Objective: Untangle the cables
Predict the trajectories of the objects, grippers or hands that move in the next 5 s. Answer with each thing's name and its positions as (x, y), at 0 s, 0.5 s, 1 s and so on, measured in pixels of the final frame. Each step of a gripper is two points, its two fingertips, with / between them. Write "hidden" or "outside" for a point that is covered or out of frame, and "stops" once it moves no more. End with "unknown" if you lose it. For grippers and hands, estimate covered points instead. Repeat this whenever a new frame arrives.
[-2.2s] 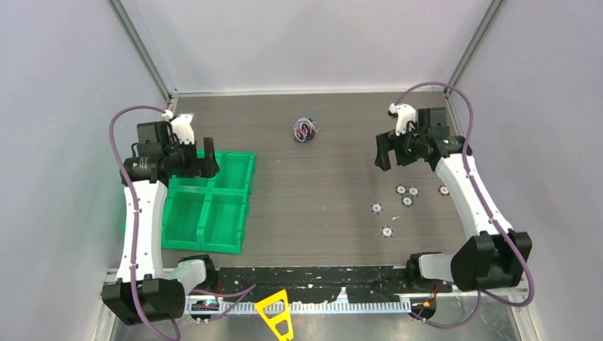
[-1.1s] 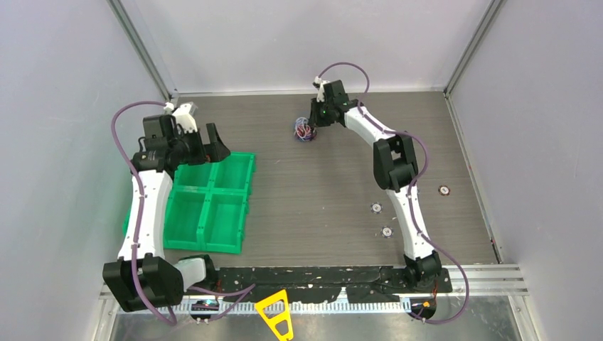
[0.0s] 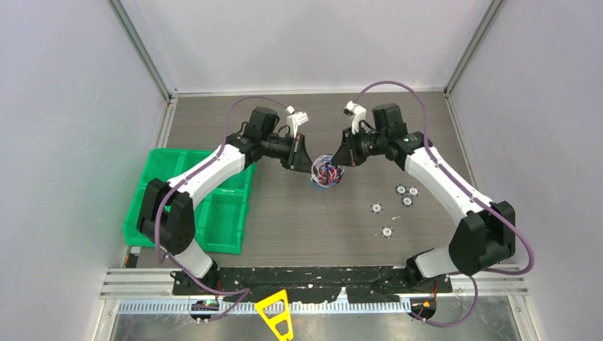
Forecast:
tangled multicoloured cable bundle: (326, 171) (364, 165) (367, 175) (354, 174) (315, 177) (319, 176) (340, 173) (368, 170) (388, 167) (392, 169) (392, 172)
thin red cable: (325, 171) (340, 169) (335, 171) (301, 156) (267, 149) (262, 141) (248, 122) (234, 112) (171, 111) (160, 122) (190, 136)
blue cable: (325, 175) (362, 169) (366, 180) (354, 179) (316, 182) (321, 181) (342, 179) (368, 175) (385, 172) (390, 174) (390, 176)
robot's left gripper: (316, 170)/(317, 170) (279, 172)/(279, 172) (275, 165)/(275, 165) (233, 136)/(233, 137) (230, 133)/(230, 134) (220, 112)/(221, 112) (172, 74)/(173, 74) (116, 58)/(117, 58) (73, 48)/(74, 48) (74, 48)/(76, 47) (161, 84)/(161, 84)
robot's right gripper: (333, 161)/(334, 161) (381, 158)/(382, 158) (382, 168)/(383, 168) (406, 173)/(410, 173) (348, 161)/(365, 150) (299, 183)/(309, 168) (339, 173)/(346, 165) (367, 176)/(377, 168) (386, 174)/(397, 166) (390, 175)/(401, 169) (380, 179)/(397, 169)

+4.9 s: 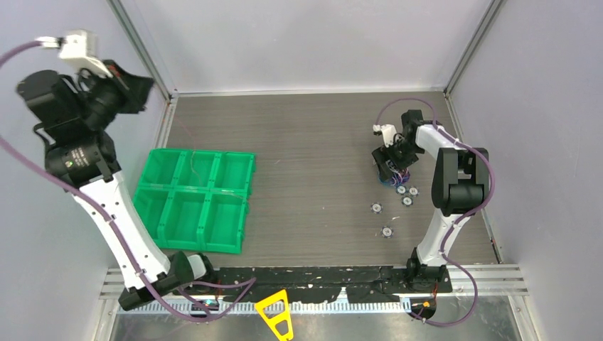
thin red cable: (187, 135) (211, 142) (209, 115) (208, 97) (231, 122) (270, 150) (278, 157) (279, 157) (279, 149) (282, 138) (272, 141)
robot's left gripper: (150, 77)/(151, 77) (187, 89)/(187, 89) (180, 58)/(181, 58) (171, 31)/(172, 31) (169, 82)/(170, 82) (252, 150)/(253, 151) (264, 145)/(266, 148) (268, 148)/(273, 157) (269, 148)/(283, 166) (284, 156)/(292, 162) (268, 149)/(269, 149)
robot's right gripper: (381, 180)/(398, 169) (316, 158)/(327, 141) (258, 202)/(264, 181) (234, 191)/(239, 177) (250, 170)/(250, 170) (255, 127)/(255, 127) (254, 137)/(254, 136) (253, 137)/(253, 137) (255, 135)/(255, 135) (258, 131)/(259, 131) (291, 133)/(291, 133)

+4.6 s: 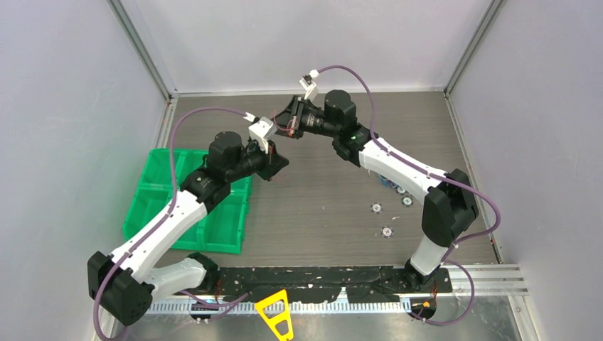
thin red cable: (283, 135) (268, 144) (249, 148) (194, 159) (156, 166) (163, 163) (155, 145) (150, 144) (161, 164) (162, 168) (161, 169)
robot's left gripper: (287, 160)/(288, 160) (262, 137)/(263, 138) (237, 132)/(237, 132) (162, 137)/(163, 137) (141, 134)/(141, 134) (143, 150)/(144, 150) (115, 129)/(116, 129) (125, 136)/(126, 136) (162, 137)/(163, 137) (155, 157)/(156, 157) (146, 169)/(147, 169)
robot's right gripper: (263, 126)/(263, 127) (287, 155)/(287, 155) (280, 180)/(292, 173) (312, 163)/(327, 156) (314, 160)/(328, 152) (317, 162)/(331, 155) (323, 167)/(338, 158) (326, 168)/(342, 160) (330, 167)/(346, 159) (335, 167)/(351, 160) (336, 168)/(351, 161)

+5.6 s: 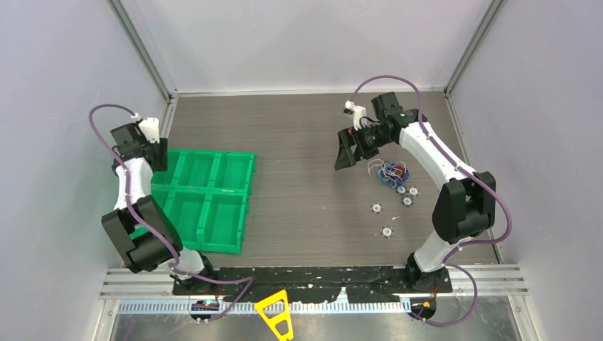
tangled multicoloured cable bundle: (390, 173) (390, 173) (387, 172) (367, 162) (349, 154) (341, 157) (343, 161) (382, 154) (402, 160) stops
blue cable: (391, 176) (391, 176) (387, 175) (367, 168) (347, 163) (339, 166) (331, 168) (305, 152) (247, 132) (188, 132) (171, 124)
robot's left gripper: (144, 163)/(163, 164) (150, 137)/(181, 142) (208, 116)/(235, 132) (262, 147)/(276, 165) (313, 166)/(323, 176) (321, 166)/(328, 170) (320, 165)/(321, 165) (270, 153)/(270, 153) (209, 129)/(210, 129) (170, 112)/(171, 112) (155, 123)/(156, 123)
robot's right gripper: (336, 168)/(352, 161) (351, 157)/(368, 147) (388, 174)/(407, 163) (375, 163)/(377, 162) (351, 155)/(353, 155) (338, 160)/(339, 160) (340, 164)/(341, 164) (383, 152)/(385, 153) (405, 160)/(408, 160) stops

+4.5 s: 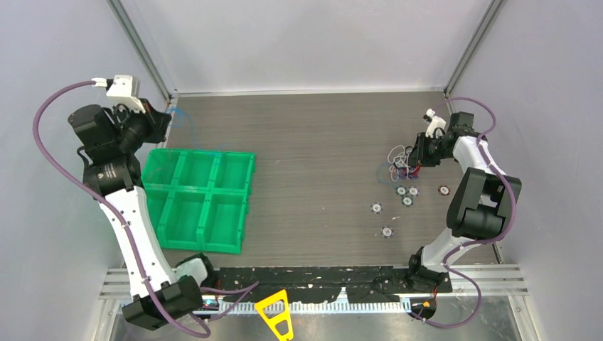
tangled multicoloured cable bundle: (402, 163) (400, 162) (399, 162) (399, 162) (397, 162) (387, 156) (358, 139) (338, 132) (335, 136) (347, 148) (350, 155)
blue cable: (187, 132) (169, 123) (154, 119) (180, 147) (193, 166) (197, 173) (199, 171) (199, 171) (199, 171) hidden hidden
robot's left gripper: (168, 114)/(169, 114) (152, 122)/(153, 122) (130, 92)/(131, 92) (158, 129)/(158, 129) (193, 147)/(193, 147) (187, 151)/(203, 155) (268, 144)/(278, 160) (317, 161)/(323, 179) (330, 169)/(331, 173) (308, 150)/(308, 151) (289, 129)/(296, 143)
robot's right gripper: (406, 164)/(408, 164) (402, 162)/(405, 162) (401, 162)/(404, 162) (401, 161)/(404, 162) (400, 162)/(402, 162) (390, 160)/(392, 161) (358, 133)/(359, 133) (338, 133)/(339, 134) (335, 135)/(335, 136) (347, 146)/(348, 147) (354, 159)/(356, 159)

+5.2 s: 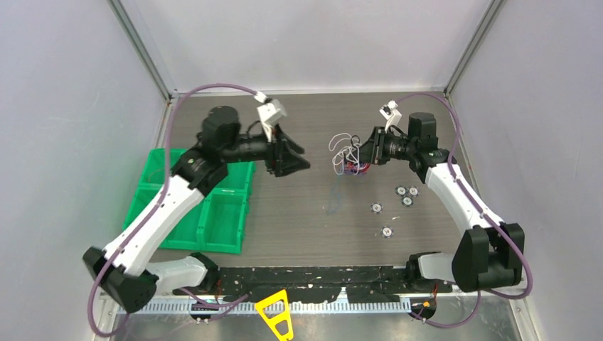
tangled multicoloured cable bundle: (350, 156) (337, 151) (332, 154) (321, 175) (313, 185) (322, 181) (341, 174) (358, 168) (357, 175) stops
robot's left gripper: (306, 152)/(311, 164) (323, 179)/(328, 188) (330, 180)/(331, 181) (320, 187)/(321, 188) (315, 184)/(315, 185) (317, 184)/(317, 185) (293, 160)/(293, 161) (272, 155)/(272, 156) (292, 151)/(292, 152) (311, 156)/(312, 157) (312, 160)/(312, 160)
robot's right gripper: (350, 156)/(352, 156) (336, 151)/(338, 150) (329, 154)/(332, 152) (337, 153)/(337, 153) (322, 177)/(333, 165) (299, 184)/(304, 174) (333, 165)/(334, 164) (380, 163)/(381, 162) (367, 172)/(383, 162) (324, 173)/(330, 153) (310, 161)/(313, 153)

